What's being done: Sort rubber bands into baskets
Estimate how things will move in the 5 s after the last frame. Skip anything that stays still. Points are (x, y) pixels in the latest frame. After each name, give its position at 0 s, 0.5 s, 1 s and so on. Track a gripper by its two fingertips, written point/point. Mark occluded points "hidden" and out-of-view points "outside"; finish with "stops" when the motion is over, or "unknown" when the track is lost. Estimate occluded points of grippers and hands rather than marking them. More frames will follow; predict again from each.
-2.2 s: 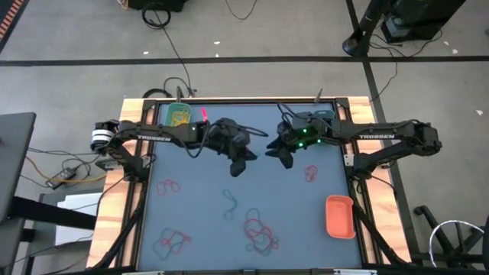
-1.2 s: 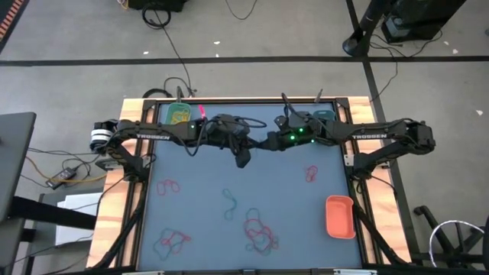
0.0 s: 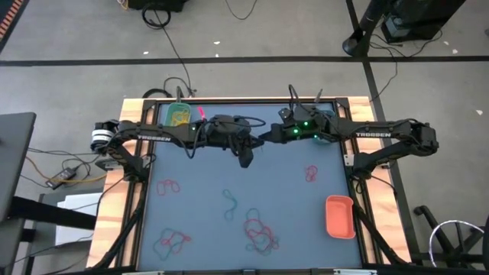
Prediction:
green rubber band: (261, 145) (282, 142) (303, 138) (324, 134) (324, 134) (324, 134) (324, 134) (324, 134) (324, 134) hidden hidden
green rubber band: (229, 205) (229, 205) (229, 205) (229, 205) (229, 205) (229, 205) (229, 205) (229, 205) (234, 198) (258, 167) (270, 150)
robot's left gripper: (264, 143)/(264, 143) (252, 143)/(255, 146) (245, 150)/(248, 154) (244, 144)/(247, 148) (244, 146)/(247, 151) (238, 163)/(240, 168) (229, 187)/(228, 192) (228, 189)/(227, 194) (233, 187)/(233, 187) (261, 163)/(261, 163) (270, 146)/(270, 146)
robot's right gripper: (259, 138)/(260, 138) (269, 124)/(269, 124) (311, 118)/(311, 118) (328, 123)/(330, 123) (323, 131)/(331, 131) (305, 121)/(313, 121) (301, 126)/(308, 125) (300, 130)/(306, 128) (297, 131)/(304, 129) (283, 151)/(283, 146) (275, 150)/(275, 143)

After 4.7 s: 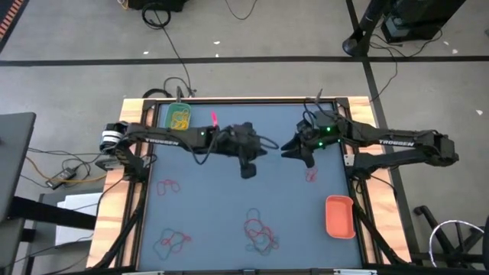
green rubber band: (265, 155) (273, 147) (268, 145) hidden hidden hidden (322, 132) (323, 131) hidden hidden hidden
robot's left gripper: (267, 153)/(267, 153) (271, 144)/(271, 144) (268, 140)/(269, 142) (253, 137)/(255, 141) (251, 141)/(253, 145) (251, 142)/(252, 143) (250, 146)/(251, 146) (247, 146)/(247, 147) (247, 145)/(247, 145) (247, 148)/(248, 150) (235, 166)/(236, 167)
robot's right gripper: (281, 156)/(281, 150) (270, 152)/(270, 146) (267, 145)/(267, 145) (284, 117)/(284, 117) (316, 117)/(316, 117) (325, 124)/(325, 124) (326, 118)/(326, 118) (335, 113)/(336, 113) (329, 124)/(330, 124) (320, 130)/(329, 131) (302, 138)/(311, 136)

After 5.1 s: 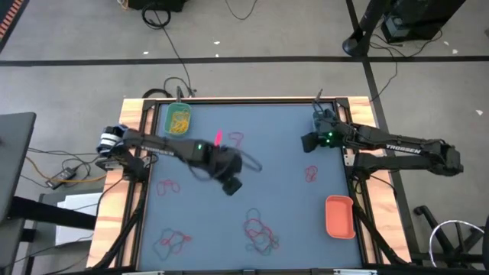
green rubber band: (167, 244) (167, 244) (167, 244) (167, 244) (167, 244) (181, 238) (208, 209) (232, 190) (237, 182) (245, 169) (272, 148)
red rubber band: (175, 241) (175, 241) (175, 241) hidden hidden (178, 241) (206, 220) (214, 215) stops
robot's left gripper: (229, 175)/(229, 176) (202, 214)/(203, 214) (169, 234)/(170, 235) (158, 227)/(164, 234) (164, 233)/(165, 234) (173, 222)/(173, 222) (208, 198)/(208, 198) (234, 182)/(234, 182) (236, 175)/(236, 175) (238, 174)/(238, 175) (235, 171)/(236, 174)
robot's right gripper: (301, 138)/(309, 135) (298, 138)/(305, 133) (297, 140)/(304, 135) (295, 144)/(302, 141) (293, 147)/(300, 145) (285, 154)/(290, 152) (261, 169)/(263, 166) (241, 182)/(241, 176) (237, 181)/(237, 176) (238, 173)/(238, 173) (274, 125)/(274, 125)

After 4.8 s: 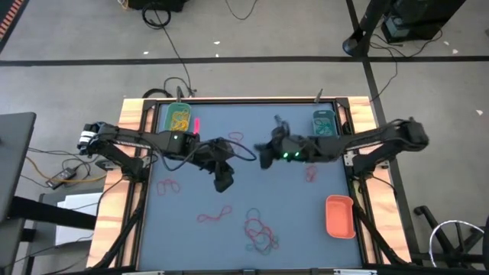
green rubber band: (257, 153) (294, 141) (321, 135) (324, 134) (325, 134) (325, 134) hidden hidden hidden hidden hidden
robot's left gripper: (233, 170)/(234, 173) (235, 170)/(236, 173) (237, 168)/(239, 170) (238, 170)/(239, 173) (243, 181)/(244, 184) (242, 187)/(242, 190) (250, 202)/(251, 205) (253, 210)/(253, 213) (254, 209)/(254, 211) (256, 202)/(256, 208) (253, 208)/(253, 209)
robot's right gripper: (254, 146)/(254, 146) (304, 112)/(304, 112) (325, 111)/(325, 111) (325, 123)/(331, 121) (331, 128)/(341, 127) (317, 122)/(327, 121) (296, 132)/(305, 130) (297, 138)/(306, 135) stops

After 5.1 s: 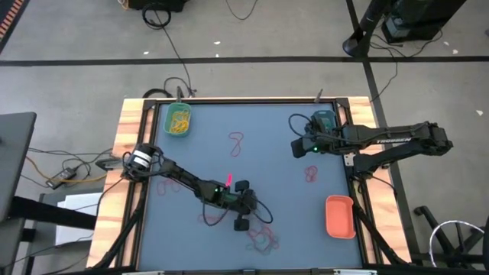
green rubber band: (254, 223) (257, 207) (267, 183) (278, 171) (297, 153) (320, 135) (325, 131) (325, 131) hidden (325, 131) (325, 131)
robot's left gripper: (254, 207)/(254, 207) (259, 192)/(259, 192) (269, 177)/(269, 177) (263, 170)/(264, 173) (263, 169)/(264, 174) (270, 166)/(271, 171) (270, 166)/(272, 170) (269, 178)/(270, 183) (264, 219)/(264, 223) (255, 239)/(253, 244) (263, 242)/(263, 246)
robot's right gripper: (297, 142)/(306, 139) (288, 180)/(292, 172) (262, 183)/(265, 175) (268, 171)/(268, 171) (314, 131)/(314, 131) (329, 116)/(329, 116) (330, 116)/(335, 115) (315, 125)/(321, 124) (303, 143)/(310, 140) (301, 156)/(307, 154) (299, 163)/(305, 159)

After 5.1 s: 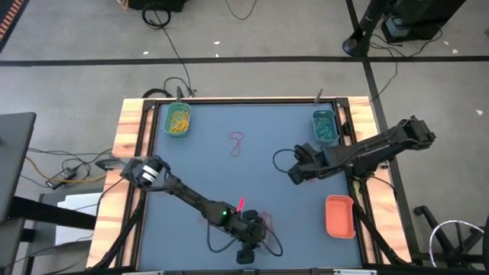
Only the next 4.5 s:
green rubber band: (262, 244) (262, 244) (262, 244) (265, 236) (269, 217) (272, 204) (274, 195) (286, 176) (304, 157) (321, 137)
robot's left gripper: (260, 242)/(260, 247) (255, 244)/(255, 248) (252, 246)/(252, 249) (264, 233)/(264, 233) (268, 210)/(268, 210) (269, 200)/(269, 200) (266, 198)/(267, 199) (267, 198)/(268, 202) (263, 189)/(263, 192) (251, 153)/(251, 155)
robot's right gripper: (299, 165)/(305, 160) (301, 172)/(306, 167) (303, 172)/(309, 167) (295, 190)/(299, 184) (275, 207)/(276, 200) (272, 206)/(273, 198) (271, 196)/(271, 196) (286, 160)/(286, 159) (306, 133)/(306, 133) (319, 121)/(319, 121)

